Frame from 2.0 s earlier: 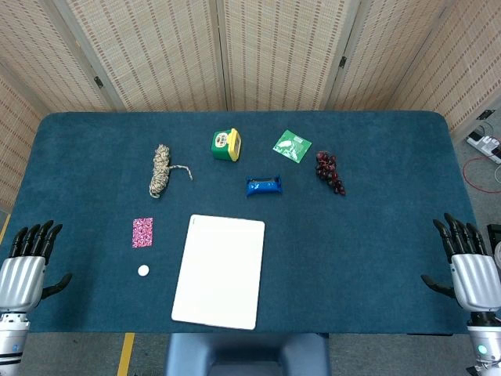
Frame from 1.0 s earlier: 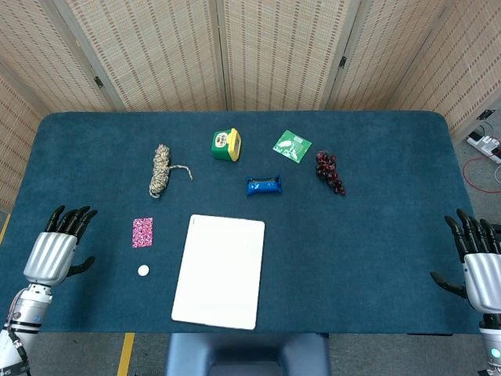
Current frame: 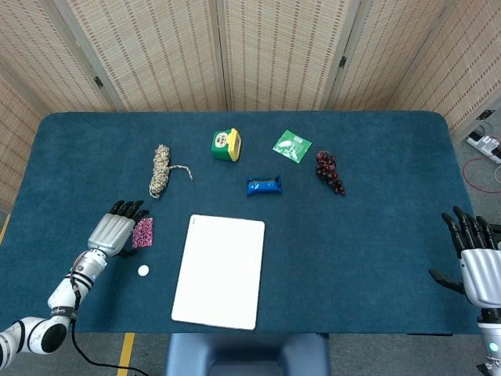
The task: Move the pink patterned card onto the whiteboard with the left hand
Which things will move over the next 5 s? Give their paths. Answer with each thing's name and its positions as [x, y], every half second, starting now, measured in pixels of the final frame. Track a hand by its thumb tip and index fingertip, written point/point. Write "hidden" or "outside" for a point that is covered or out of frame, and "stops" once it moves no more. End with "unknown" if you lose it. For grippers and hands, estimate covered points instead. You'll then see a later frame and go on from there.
pink patterned card: [142, 233] [142, 233] [142, 233] [142, 233] [142, 233] [142, 231] [149, 230] [188, 239] [218, 254] [215, 252] [214, 252]
left robot hand: [136, 251]/[149, 212] [141, 255]/[153, 217] [139, 252]/[148, 216] [140, 251]/[148, 216] [140, 250]/[147, 216] [141, 248]/[147, 216] [146, 247]/[155, 214] [182, 252]/[197, 222] [207, 266]/[229, 237] [203, 266]/[228, 231] [169, 263]/[190, 232]
right robot hand: [430, 270]/[442, 214] [430, 269]/[443, 212] [430, 269]/[444, 213] [432, 270]/[446, 214] [434, 271]/[448, 214] [434, 271]/[449, 215] [434, 270]/[448, 213] [437, 269]/[453, 212] [440, 271]/[457, 215] [440, 271]/[457, 214] [437, 269]/[453, 213]

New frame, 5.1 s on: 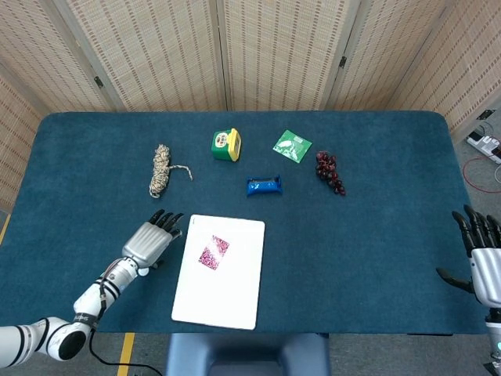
small white round magnet: [143, 270] [143, 270] [143, 270] [143, 271] [143, 271] [144, 270] [146, 265] [168, 253] [206, 251] [220, 251] [218, 252]
left robot hand: [161, 262]/[181, 233] [140, 271]/[150, 248] [140, 277]/[149, 256] [142, 278]/[149, 259] [142, 278]/[148, 260] [142, 277]/[148, 260] [144, 272]/[150, 254] [165, 261]/[174, 241] [203, 258]/[214, 241] [215, 258]/[227, 240] [211, 256]/[225, 235]

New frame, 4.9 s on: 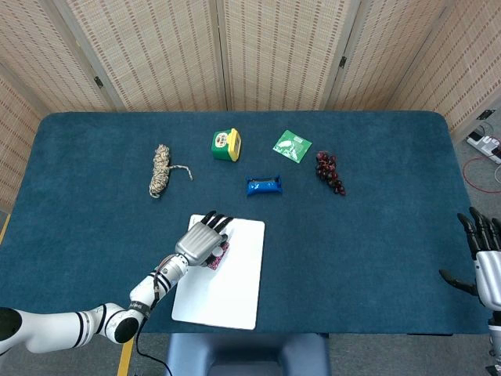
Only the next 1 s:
left robot hand: [213, 258]/[226, 239] [205, 247]/[218, 218] [122, 222]/[121, 188]

